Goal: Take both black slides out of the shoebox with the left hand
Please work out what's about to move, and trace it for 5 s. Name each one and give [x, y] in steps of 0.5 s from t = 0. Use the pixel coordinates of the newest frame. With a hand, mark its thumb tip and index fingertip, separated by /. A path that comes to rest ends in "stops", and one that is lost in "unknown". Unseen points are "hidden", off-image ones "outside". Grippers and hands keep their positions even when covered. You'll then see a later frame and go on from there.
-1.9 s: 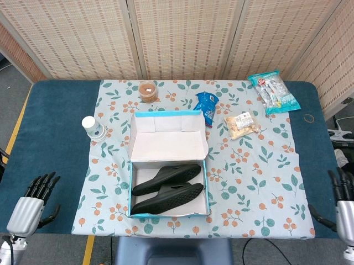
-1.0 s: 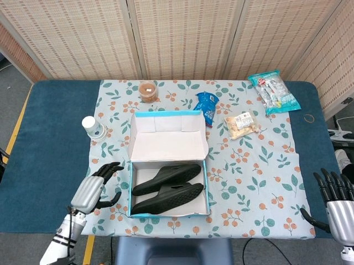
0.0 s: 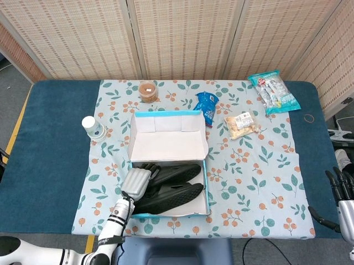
black slide sandal: [166, 178] [166, 177] [166, 176] [157, 168] [114, 154] [66, 150] [65, 160] [75, 172] [80, 177] [83, 179] [85, 184]
black slide sandal: [168, 199] [167, 198] [167, 199] [166, 194] [165, 189] stops
left robot hand: [154, 190]/[160, 170] [151, 190]/[156, 172] [149, 191]/[155, 173] [139, 187]/[142, 168] [97, 177]/[98, 160] [54, 173]/[53, 159] [57, 179]/[57, 167] [68, 184]/[64, 167] [73, 185]/[68, 167] [73, 187]/[72, 167] [66, 190]/[75, 163]
right robot hand: [309, 206]/[326, 171] [310, 206]/[327, 171] [309, 207]/[326, 171] [307, 209]/[323, 173] [304, 213]/[319, 176] [300, 218]/[313, 180] stops

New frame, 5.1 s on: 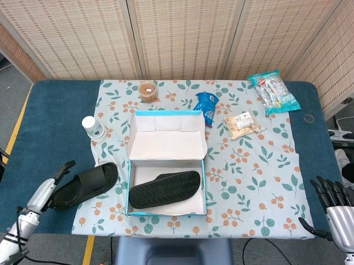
black slide sandal: [165, 189] [165, 189] [165, 189] [165, 189] [163, 197] [157, 207] [159, 207] [161, 198] [148, 182] [101, 151] [65, 138]
open turquoise shoebox: [167, 162] [167, 162] [167, 162] [167, 162] [166, 169] [162, 183] [164, 184] [166, 182] stops
left robot hand: [64, 191]/[75, 162] [112, 210]/[121, 175] [136, 209]/[155, 174] [147, 200]/[167, 170] [151, 200]/[165, 181] [155, 205]/[162, 191] [157, 204]/[165, 189] [159, 195]/[165, 181] [143, 182]/[149, 167] [96, 155]/[101, 139] [60, 146]/[65, 128]

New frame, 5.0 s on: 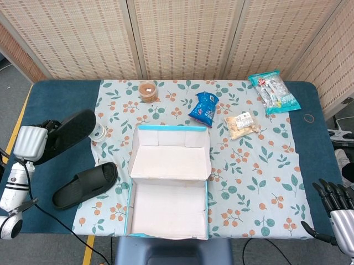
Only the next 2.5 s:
black slide sandal: [63, 137] [64, 150] [76, 164] [68, 148] [67, 150] [72, 152]
stack of white paper cups: [95, 129] [97, 134] [102, 144] [98, 135] [97, 134] [95, 128]
left robot hand: [58, 145]/[63, 127] [57, 160]/[63, 141] [72, 172]/[78, 157] [68, 157]/[74, 142] [66, 162]/[70, 147] [73, 174]/[78, 157]
right robot hand: [301, 221]/[313, 183] [299, 224]/[308, 185] [298, 226]/[308, 187] [296, 227]/[305, 188] [298, 229]/[307, 190] [299, 230]/[308, 191]

